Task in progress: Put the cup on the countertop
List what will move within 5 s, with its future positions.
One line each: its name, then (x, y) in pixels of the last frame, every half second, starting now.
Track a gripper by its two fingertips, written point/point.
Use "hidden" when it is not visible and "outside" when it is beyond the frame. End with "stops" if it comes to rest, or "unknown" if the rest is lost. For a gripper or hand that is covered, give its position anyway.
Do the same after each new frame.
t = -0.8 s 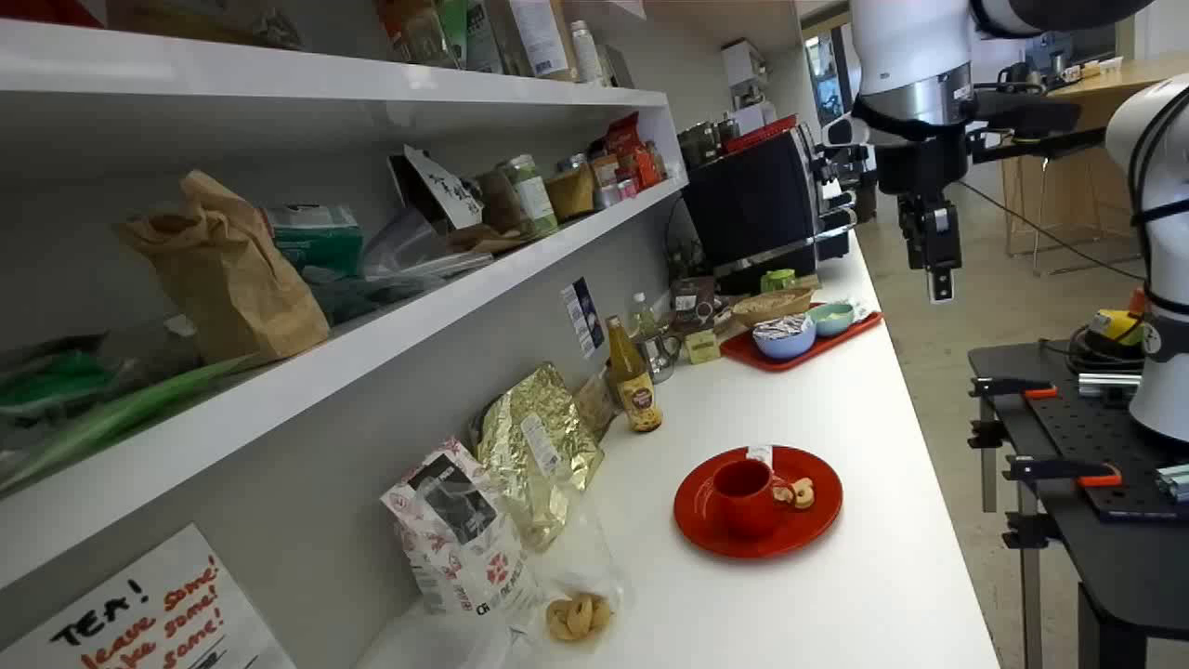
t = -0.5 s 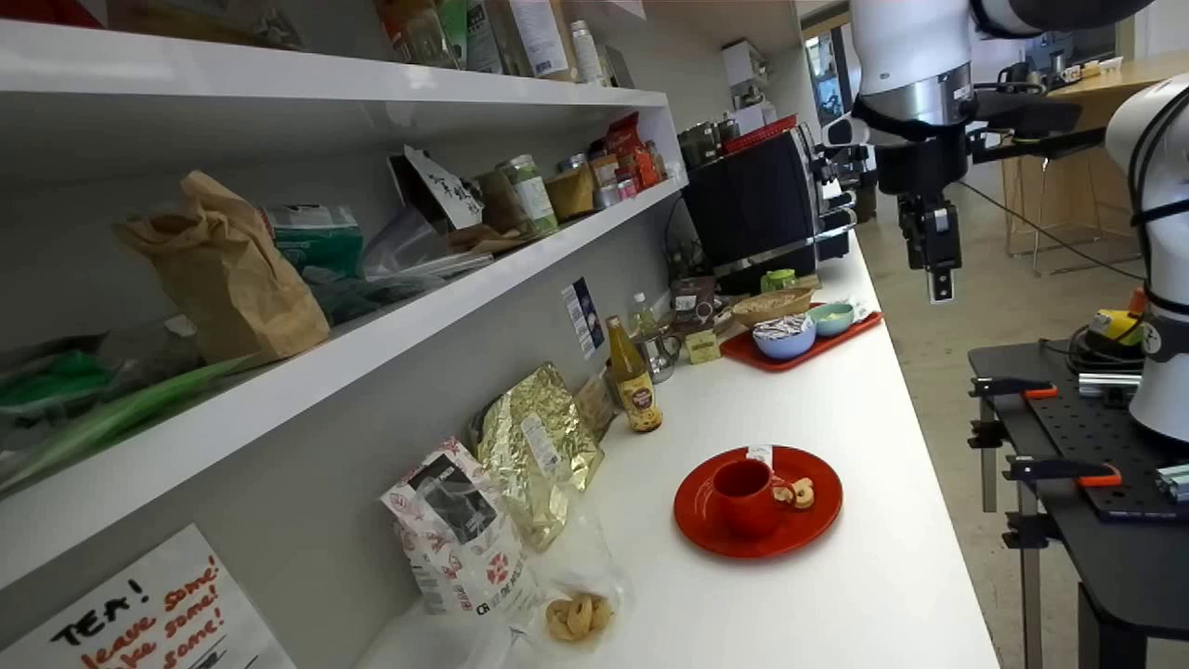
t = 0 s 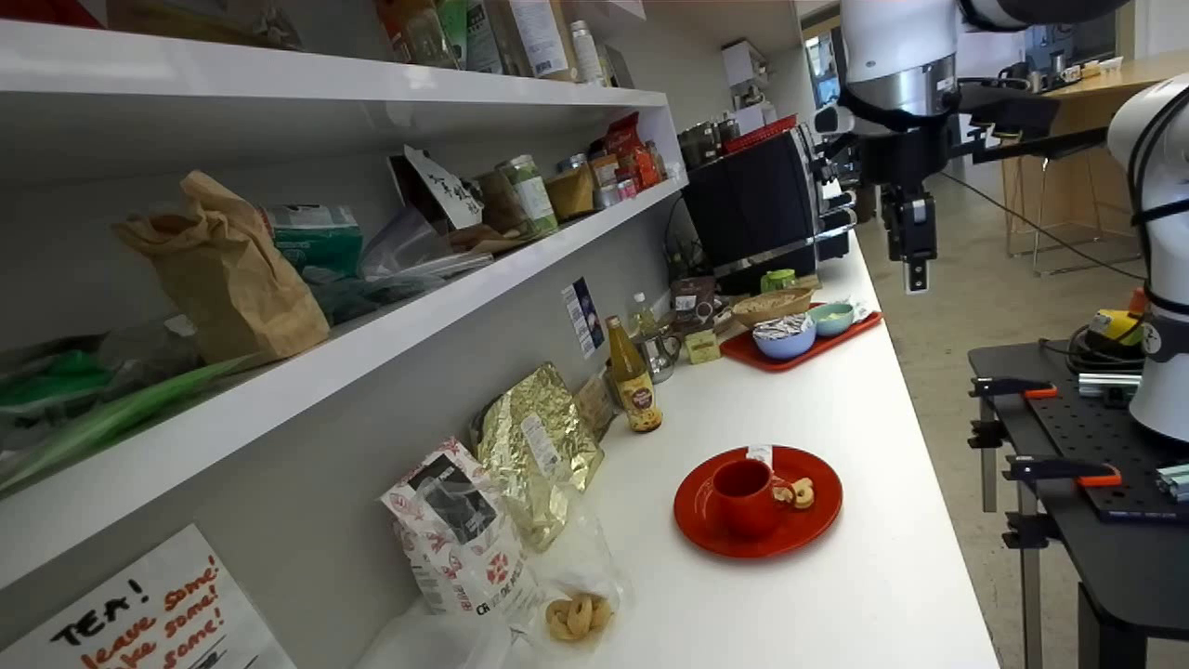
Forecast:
gripper: (894, 259)/(910, 290) (782, 281)/(791, 314) (753, 375)/(772, 417) (748, 423)/(764, 467) (754, 452)/(770, 499) (742, 458)/(745, 507) (746, 463)/(744, 513) (749, 469)/(742, 519) (749, 473)/(738, 523) (761, 485)/(750, 536) (766, 494)/(756, 539)

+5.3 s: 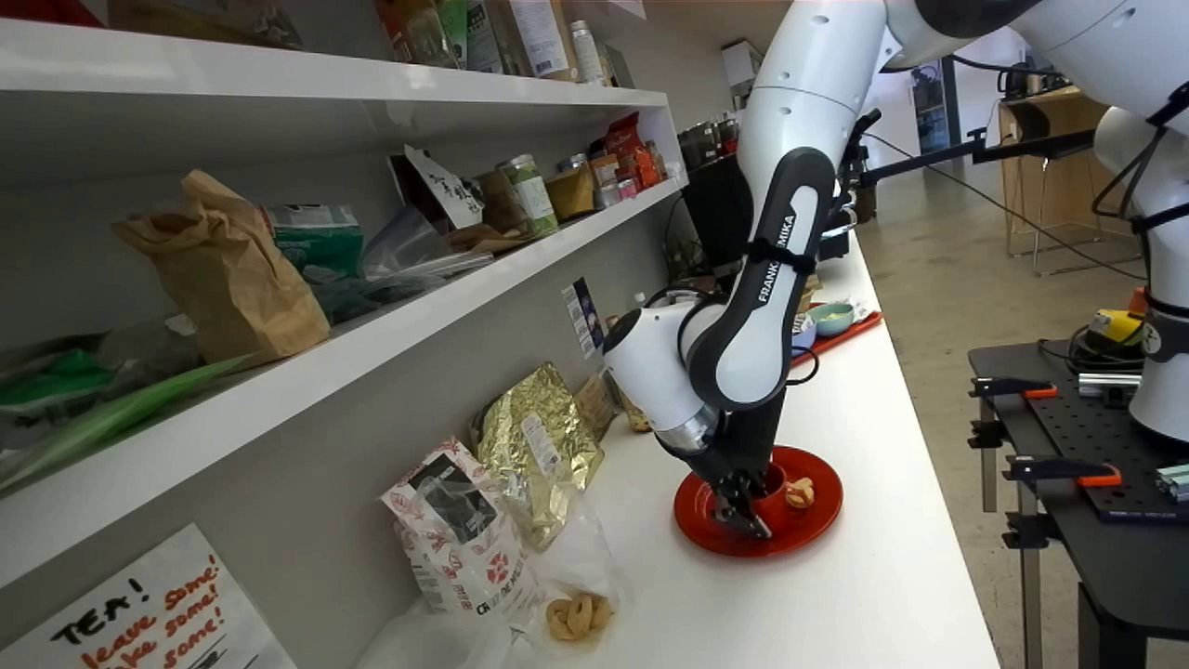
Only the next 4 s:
red cup: (758, 498) (767, 499) (757, 501) (734, 504) (743, 554) (753, 595) (756, 607) (759, 618) (762, 626)
gripper: (767, 508)/(762, 534) (765, 520)/(765, 523) (754, 518)/(753, 522) (729, 531)/(729, 534) (737, 576)/(738, 581) (753, 619)/(755, 624) (762, 646)/(763, 651) (760, 641)/(768, 666) (750, 621)/outside

